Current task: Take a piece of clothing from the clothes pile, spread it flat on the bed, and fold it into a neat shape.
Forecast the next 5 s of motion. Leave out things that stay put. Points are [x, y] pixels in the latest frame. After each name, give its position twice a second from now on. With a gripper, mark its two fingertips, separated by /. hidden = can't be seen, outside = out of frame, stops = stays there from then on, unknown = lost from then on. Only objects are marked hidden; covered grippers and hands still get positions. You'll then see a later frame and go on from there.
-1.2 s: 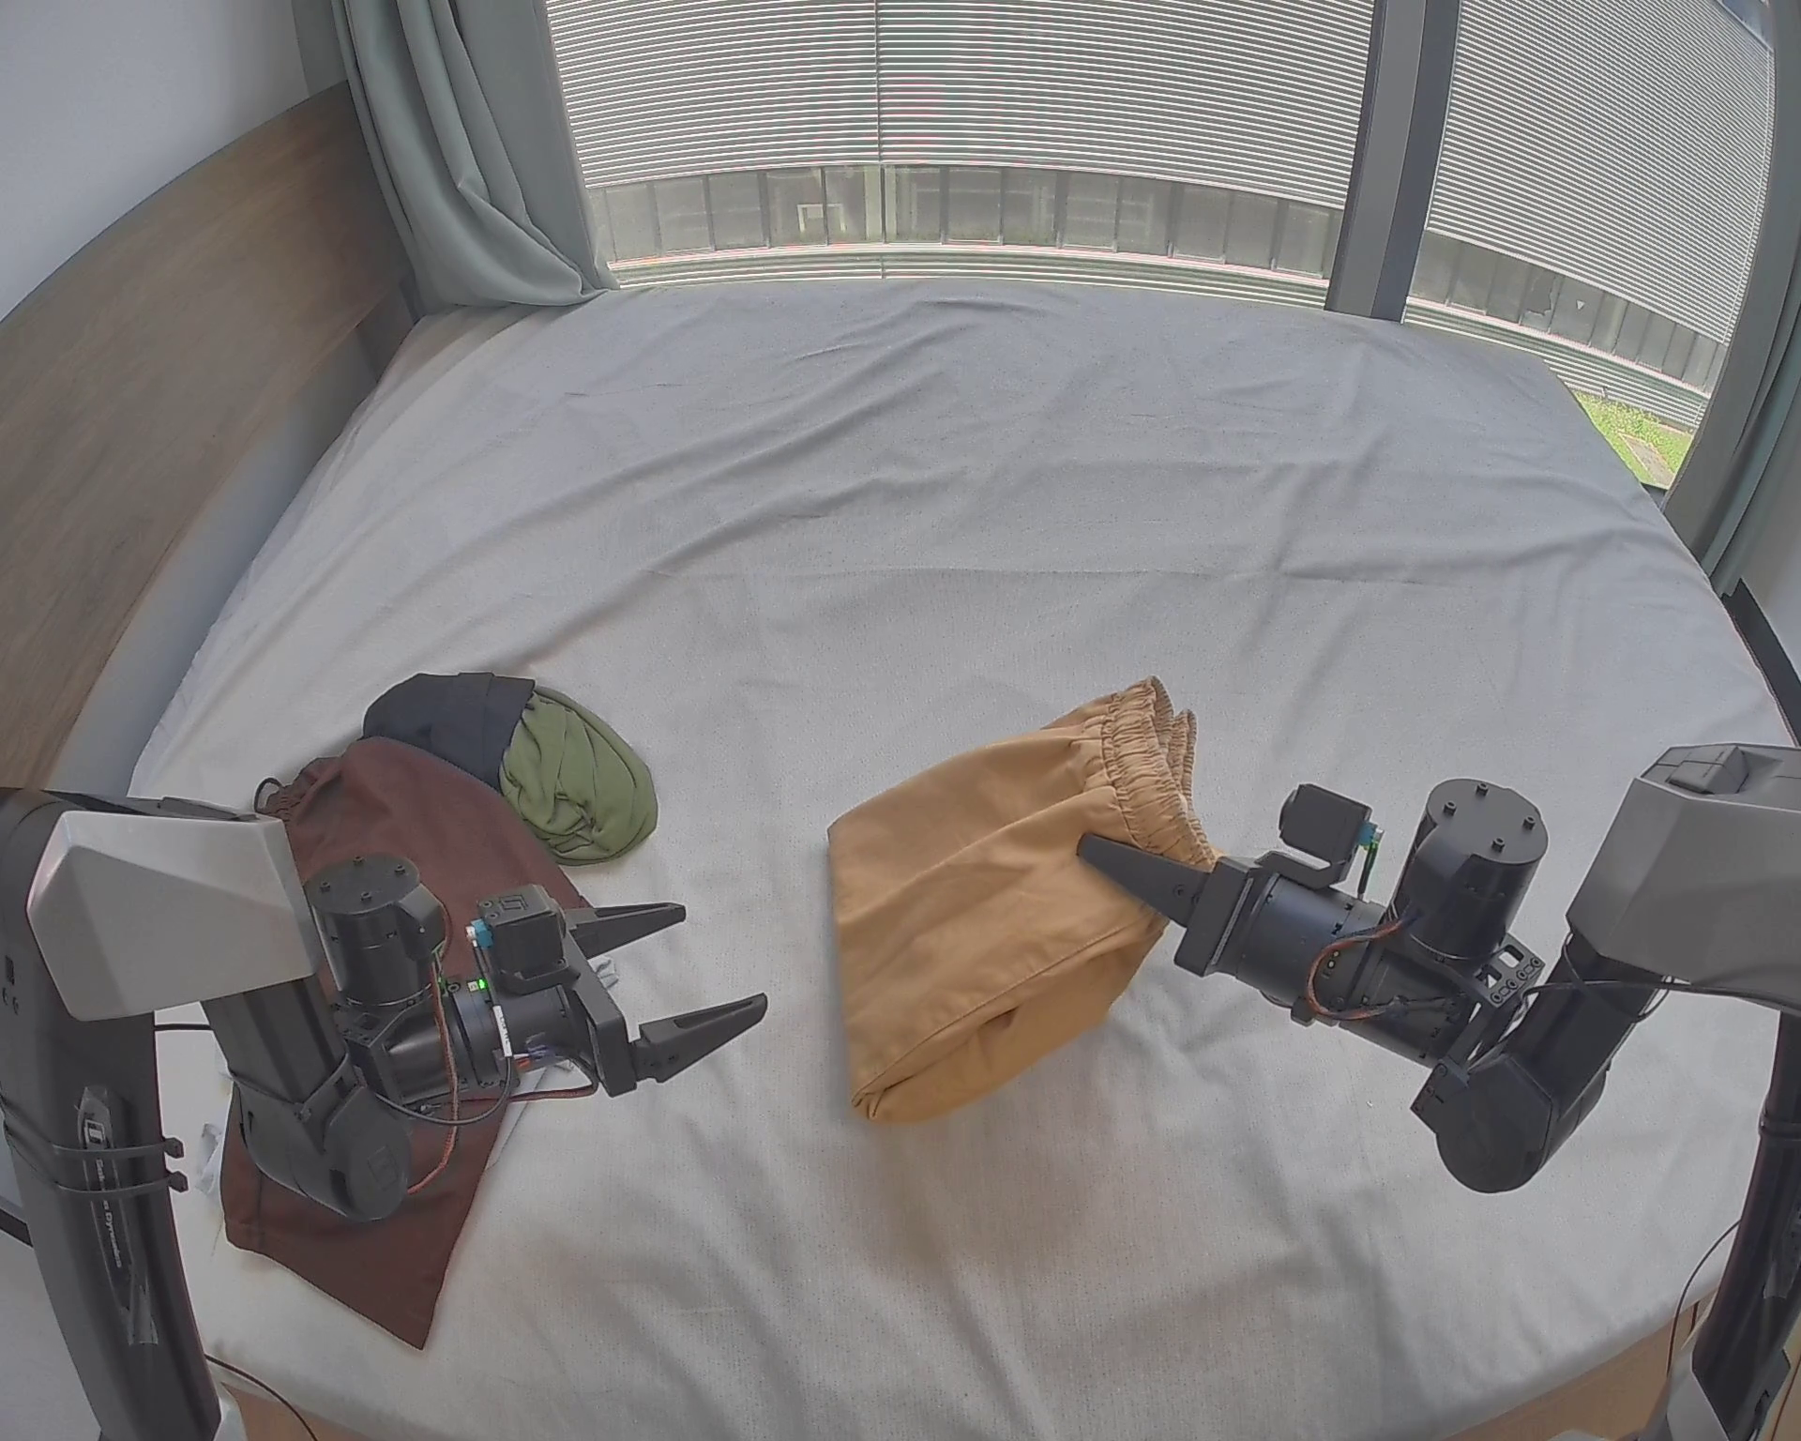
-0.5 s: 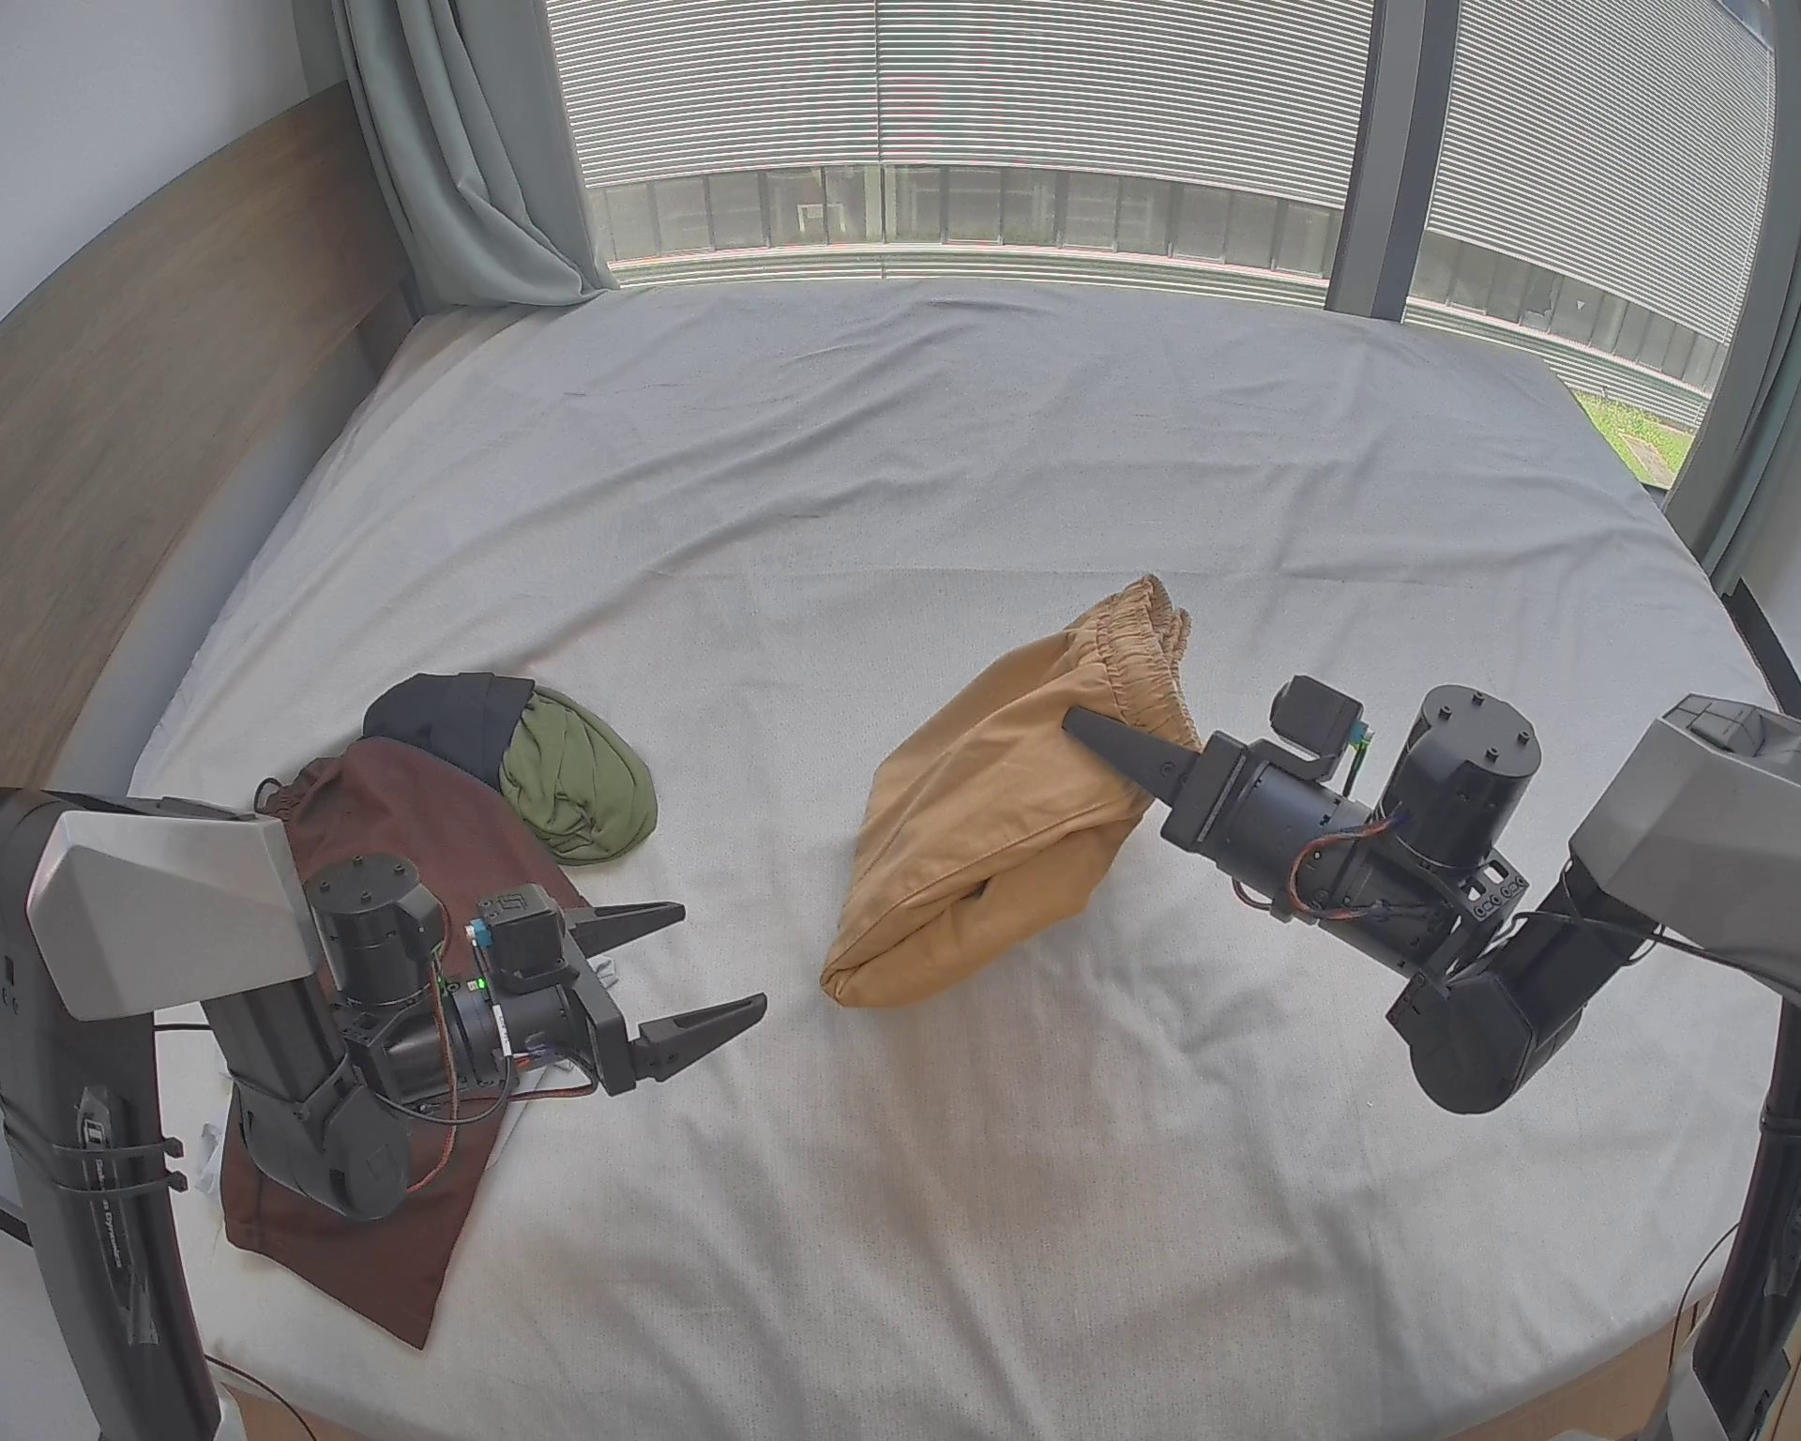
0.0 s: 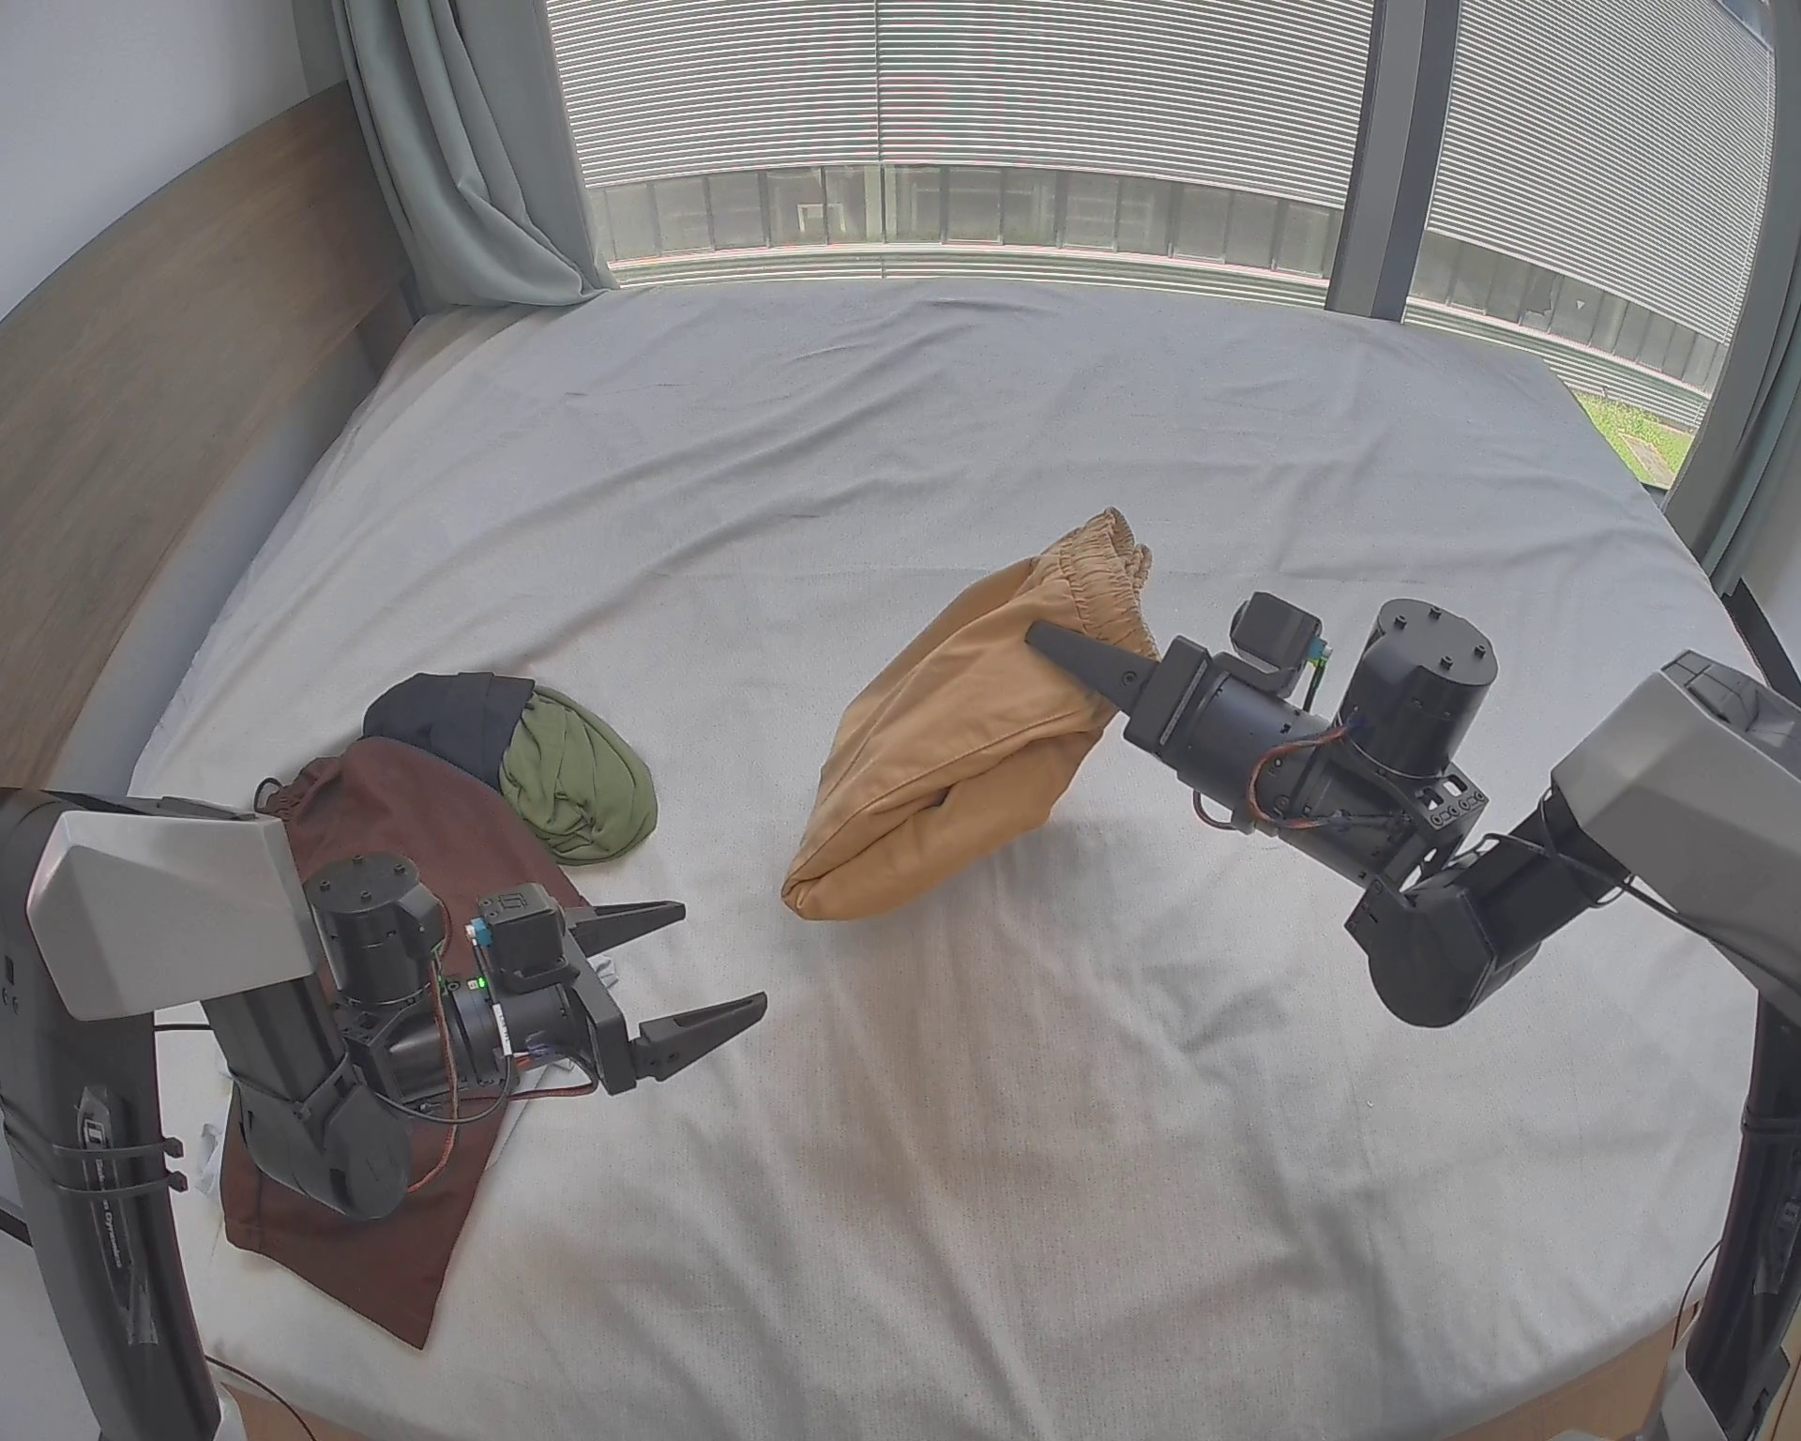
tan shorts: [968, 726] [965, 690] [962, 648] [962, 582] [962, 663] [974, 706] [988, 731] [998, 748] stops
robot's right gripper: [1034, 626]/[1043, 634] [1014, 528]/[1023, 537] [1023, 579]/[1032, 587] [1026, 492]/[1034, 502] [1027, 570]/[1035, 579] [1056, 688]/[1065, 697] [1076, 731]/[1084, 740] [1089, 757]/[1097, 765] [1068, 766]/[1122, 815] [1080, 819]/[1141, 867] [1085, 696]/[1141, 753]

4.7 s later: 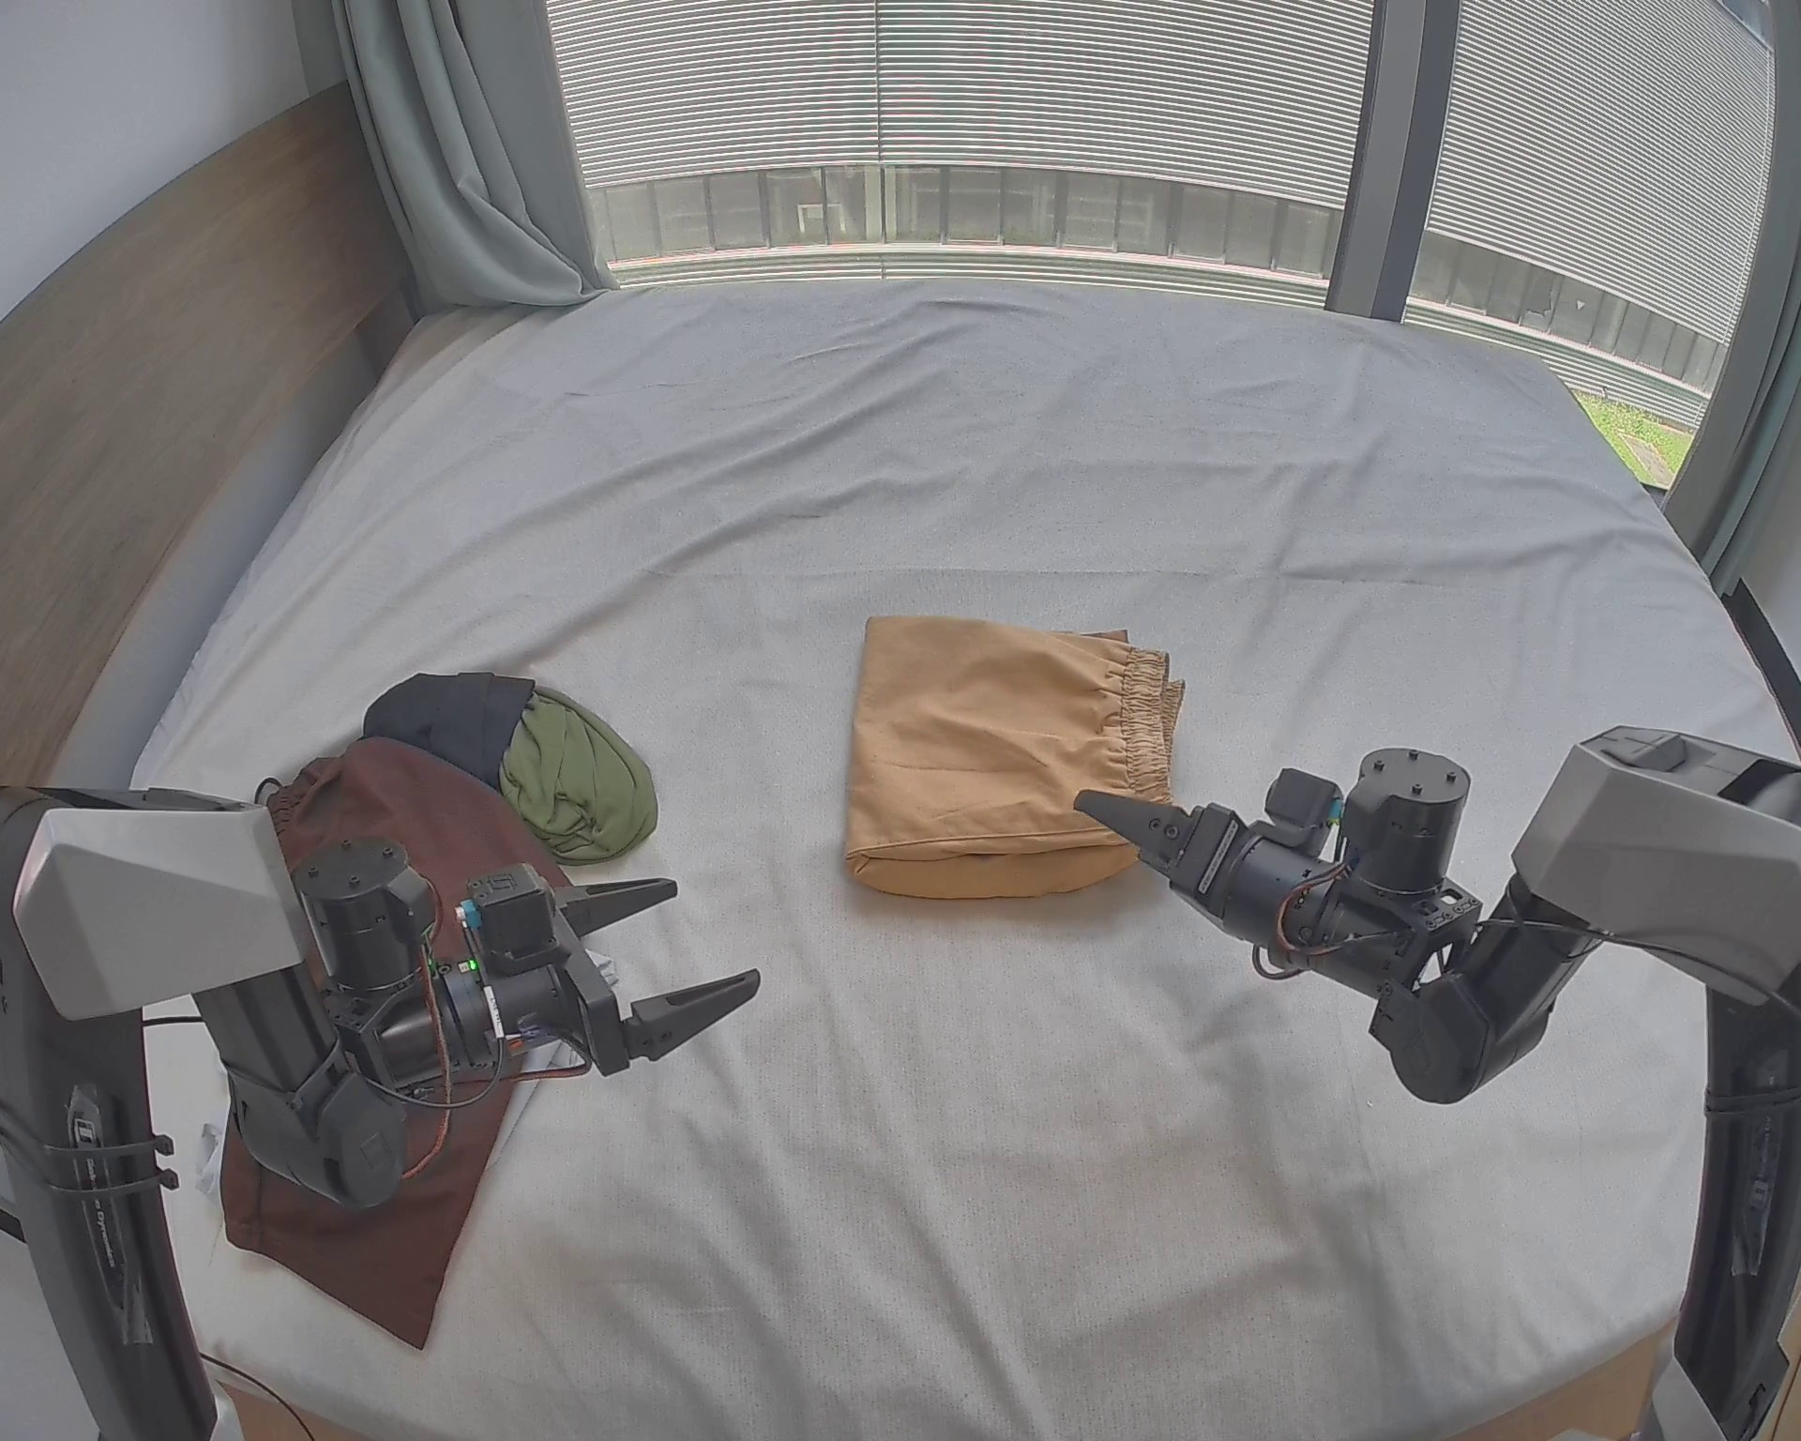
robot's left gripper: [676, 893]/[755, 981] [679, 891]/[757, 980] [680, 896]/[757, 985] [688, 900]/[765, 989] [692, 889]/[771, 990] [640, 889]/[722, 1029] [555, 973]/[630, 1201] [464, 1022]/[555, 1274] [344, 1225]/outside [233, 1272]/outside [110, 1200]/[257, 1332]
robot's right gripper: [1083, 795]/[1144, 845] [1072, 660]/[1127, 718] [1066, 718]/[1120, 770] [1064, 729]/[1118, 784] [1074, 720]/[1134, 773] [1218, 938]/[1308, 860] [1426, 1004]/[1515, 883] [1642, 1021]/[1718, 875] [1738, 1112]/outside [1689, 1209]/[1786, 1126] [1694, 1209]/[1789, 1141]

